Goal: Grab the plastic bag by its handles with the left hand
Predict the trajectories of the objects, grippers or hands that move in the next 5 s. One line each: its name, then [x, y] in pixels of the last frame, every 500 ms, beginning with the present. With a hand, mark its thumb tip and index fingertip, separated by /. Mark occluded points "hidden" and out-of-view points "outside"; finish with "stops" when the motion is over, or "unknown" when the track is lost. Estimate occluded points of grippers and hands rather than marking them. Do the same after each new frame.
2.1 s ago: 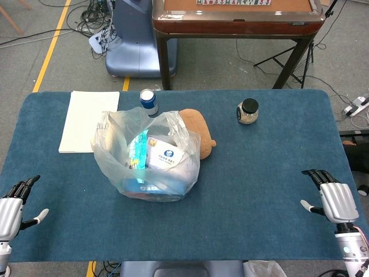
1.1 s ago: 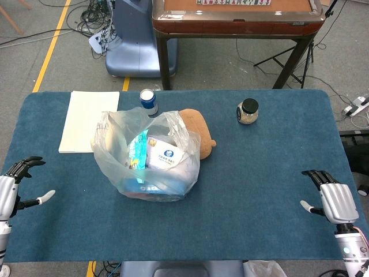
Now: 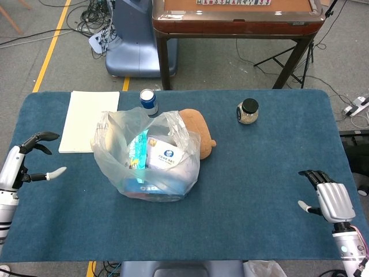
left robot hand: [66, 168]/[58, 137] [78, 165]/[71, 134] [89, 164]/[83, 132] [96, 163]/[91, 131] [100, 163]/[95, 131] [104, 164]/[101, 131] [112, 165]/[112, 132] [117, 166]/[122, 133] [120, 169]/[127, 135] [129, 171]/[135, 139] [135, 175]/[143, 143]

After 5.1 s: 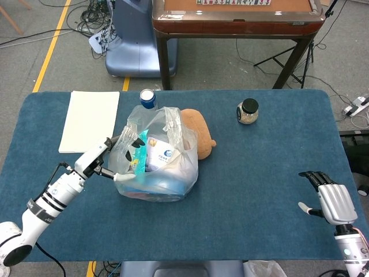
left robot hand: [135, 175]/[145, 144] [139, 170]/[148, 140] [148, 170]/[156, 140] [156, 170]/[165, 140] [163, 168]/[171, 137] [168, 168]/[176, 136] [173, 169]/[180, 138] [177, 167]/[186, 137] [179, 164]/[189, 132] [180, 163]/[187, 125] [179, 162]/[183, 118]

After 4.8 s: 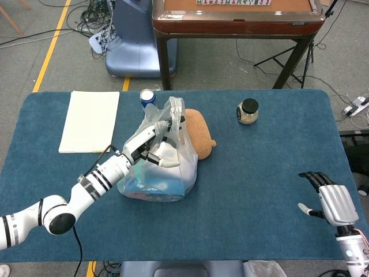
left robot hand: [180, 163]/[185, 119] [179, 160]/[181, 115] [177, 155]/[174, 113] [178, 156]/[173, 116] [182, 161]/[179, 121] [188, 161]/[193, 119] [187, 154]/[191, 111] [184, 150]/[189, 108] [180, 143]/[189, 107] [178, 139]/[184, 110] [174, 129]/[172, 112]

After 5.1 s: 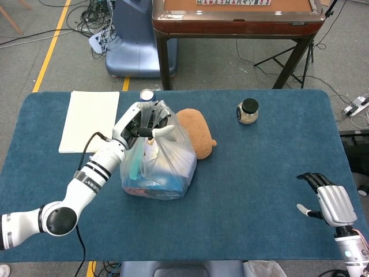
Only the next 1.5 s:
translucent plastic bag of groceries: [158, 152] [157, 149] [156, 138] [150, 135]
left robot hand: [174, 127]/[170, 112] [165, 113]/[159, 105] [159, 102]/[149, 93] [150, 95]/[139, 87]

